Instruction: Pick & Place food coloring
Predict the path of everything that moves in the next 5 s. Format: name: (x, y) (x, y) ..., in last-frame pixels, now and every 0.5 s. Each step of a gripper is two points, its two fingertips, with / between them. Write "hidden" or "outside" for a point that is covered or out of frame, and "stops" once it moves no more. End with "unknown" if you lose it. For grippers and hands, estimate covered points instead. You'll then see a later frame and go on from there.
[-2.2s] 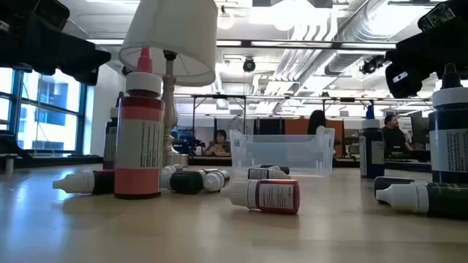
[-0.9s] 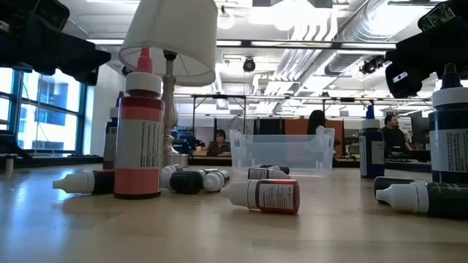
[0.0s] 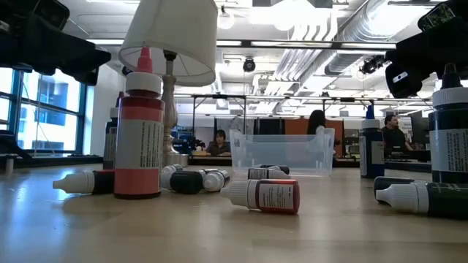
robot's left gripper: (108, 62)/(93, 54) (108, 62)/(93, 54) (108, 62)/(93, 54) (108, 62)/(93, 54) (108, 62)/(93, 54) (108, 62)/(93, 54) (108, 62)/(93, 54) (108, 61)/(93, 53) (122, 33)/(114, 20) (125, 34)/(119, 22) (125, 35)/(119, 23)
robot's right gripper: (396, 48)/(388, 54) (396, 48)/(388, 54) (396, 48)/(388, 54) (396, 48)/(388, 54) (396, 48)/(388, 54) (396, 48)/(388, 54) (396, 48)/(388, 54) (396, 46)/(388, 52) (383, 18)/(377, 24) (363, 81)/(360, 85) (360, 103)/(359, 106)

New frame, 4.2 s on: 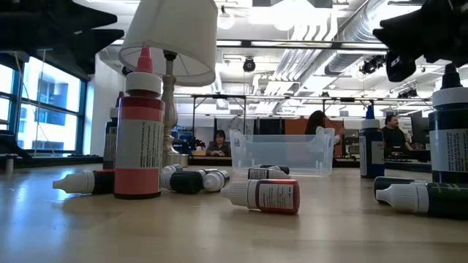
large blue food coloring bottle: (371, 145) (371, 145) (371, 145) (372, 145) (372, 145) (373, 145) (364, 143) (341, 137) (317, 131) (317, 138) (314, 138)
clear plastic bin: (282, 153) (282, 153) (282, 153) (282, 153) (282, 153) (282, 153) (282, 153) (282, 153) (282, 153) (282, 143) (276, 142)
robot's left gripper: (125, 34)/(119, 21) (125, 35)/(119, 22) (125, 35)/(120, 23) (125, 38)/(120, 26) (125, 38)/(119, 26) (125, 37)/(119, 25) (125, 37)/(120, 25) (127, 41)/(123, 29) (128, 45)/(125, 35) stops
robot's right gripper: (379, 26)/(374, 32) (361, 96)/(359, 99) (359, 101)/(357, 104) (358, 103)/(356, 104) (356, 93)/(354, 95) (365, 116)/(363, 118) (359, 102)/(358, 104) (335, 30)/(335, 32) (310, 103)/(312, 103) (307, 116)/(311, 117) (306, 116)/(308, 117)

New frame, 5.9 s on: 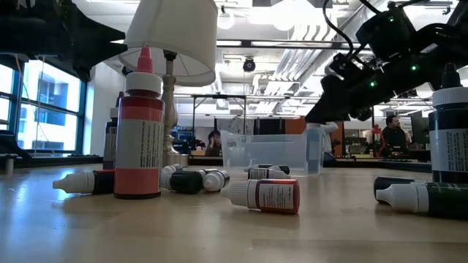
large black food coloring bottle: (453, 137) (453, 137) (453, 137) (452, 137) (457, 136) (457, 135) (368, 88) (311, 92) (314, 133) (316, 145) (317, 145)
robot's right gripper: (307, 120)/(308, 120) (300, 103)/(303, 104) outside (466, 30)/(433, 42) (467, 52)/(434, 62) (447, 89)/(434, 92) (350, 6)/(346, 7) (299, 75)/(299, 75) (301, 113)/(302, 113) (298, 119)/(301, 119) (293, 63)/(294, 67)

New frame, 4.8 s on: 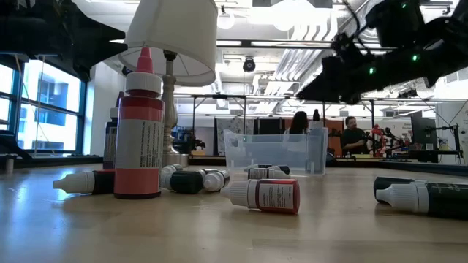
large pink food coloring bottle: (140, 131) (140, 131) (140, 131) (140, 131) (139, 130) (140, 131) (141, 131) (149, 79) (205, 86) (273, 110) (315, 127)
robot's right gripper: (297, 95)/(299, 96) (266, 3)/(263, 11) (164, 2)/(164, 13) (128, 13)/(126, 26) (124, 30)/(125, 41) (122, 10)/(123, 21) (129, 55)/(131, 62) (134, 34)/(135, 39) (265, 17)/(266, 19) (301, 75)/(302, 76) (309, 106)/(310, 106)

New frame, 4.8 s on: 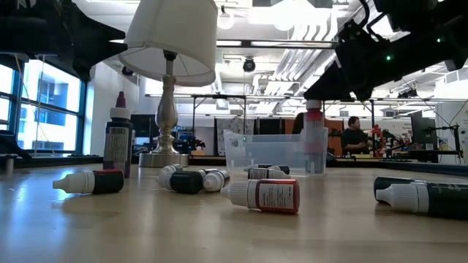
large pink food coloring bottle: (314, 124) (317, 132) (320, 140) stops
large purple food coloring bottle: (118, 140) (118, 140) (118, 140) (118, 140) (118, 140) (126, 140) (127, 140) (127, 140) (127, 140) (133, 134) (196, 67)
robot's left gripper: (128, 45)/(125, 35) (128, 45)/(125, 35) (128, 45)/(125, 35) (127, 56)/(123, 46) (123, 93)/(119, 86) (131, 102)/(125, 95) (136, 87)/(128, 80) (135, 95)/(127, 87) (143, 98)/(135, 91) (146, 95)/(144, 94) (207, 33)/(208, 31)
robot's right gripper: (305, 95)/(306, 96) (311, 110)/(312, 111) (311, 112)/(312, 113) (297, 59)/(298, 64) (310, 24)/(306, 33) (311, 24)/(307, 33) (311, 25)/(307, 34) (311, 25)/(307, 34) (312, 27)/(307, 36) (319, 26)/(313, 36) (393, 31)/(379, 42)

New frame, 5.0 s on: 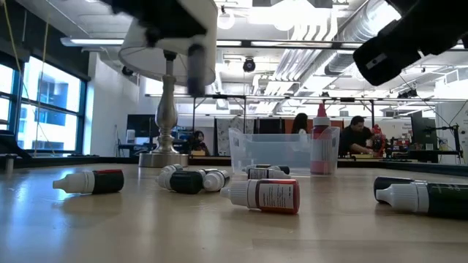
large purple food coloring bottle: (196, 67) (274, 97) (301, 123) (301, 133) (301, 138) (301, 144) stops
robot's left gripper: (207, 33)/(208, 31) (283, 71)/(284, 70) (307, 102)/(309, 101) (303, 106)/(306, 105) (304, 115)/(307, 114) (316, 71)/(318, 70) outside outside (185, 53)/(185, 53) (188, 60)/(188, 60) (185, 70)/(179, 62)
robot's right gripper: (393, 31)/(379, 42) outside outside/(443, 2) outside/(441, 4) outside/(431, 8) (428, 7)/(411, 18) (350, 36)/(344, 42) (310, 58)/(304, 65) (374, 95)/(366, 104) (397, 154)/(391, 161) (388, 165)/(384, 170)

